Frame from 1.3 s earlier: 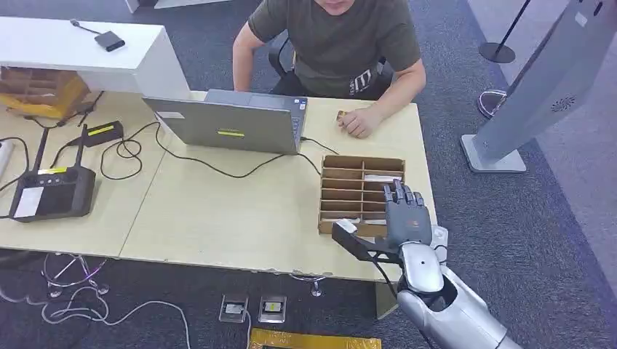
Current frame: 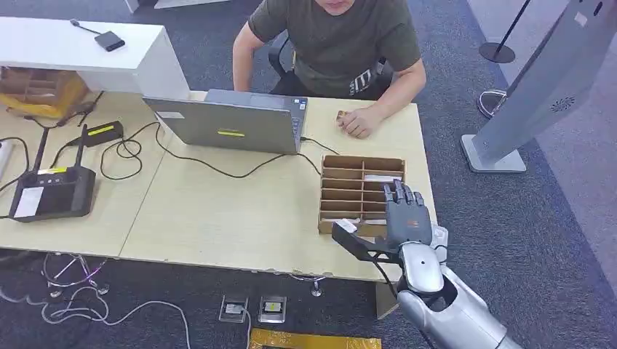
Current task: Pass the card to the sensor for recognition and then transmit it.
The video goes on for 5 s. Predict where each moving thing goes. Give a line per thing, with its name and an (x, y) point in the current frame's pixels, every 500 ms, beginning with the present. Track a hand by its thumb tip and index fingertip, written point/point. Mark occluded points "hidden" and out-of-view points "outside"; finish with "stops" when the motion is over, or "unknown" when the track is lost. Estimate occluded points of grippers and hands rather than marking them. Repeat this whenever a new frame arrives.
small card: hidden hidden hidden hidden hidden hidden hidden (433, 159) (450, 155) (456, 161) (455, 130)
robot hand: (388, 211)/(387, 186) (384, 210)/(384, 191) (378, 209)/(381, 199) (379, 208)/(381, 200) (379, 208)/(381, 200) (384, 204)/(386, 195) (409, 181)/(412, 170) (435, 159)/(439, 145) (458, 155)/(466, 139) (457, 160)/(458, 146) (455, 128)/(455, 114)

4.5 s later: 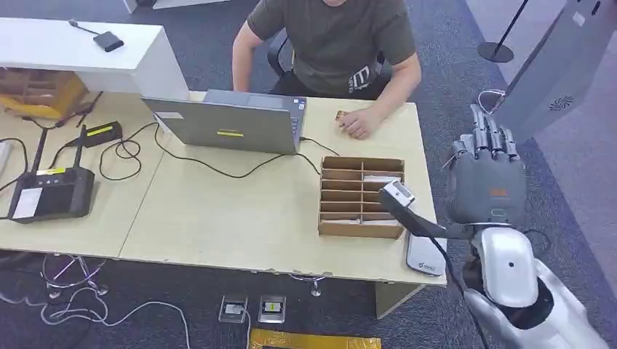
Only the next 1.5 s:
small card: (456, 161) (455, 130) (429, 108) (373, 111)
robot hand: (457, 160)/(458, 146) (455, 128)/(455, 114) (428, 104)/(430, 90) (372, 106)/(373, 90)

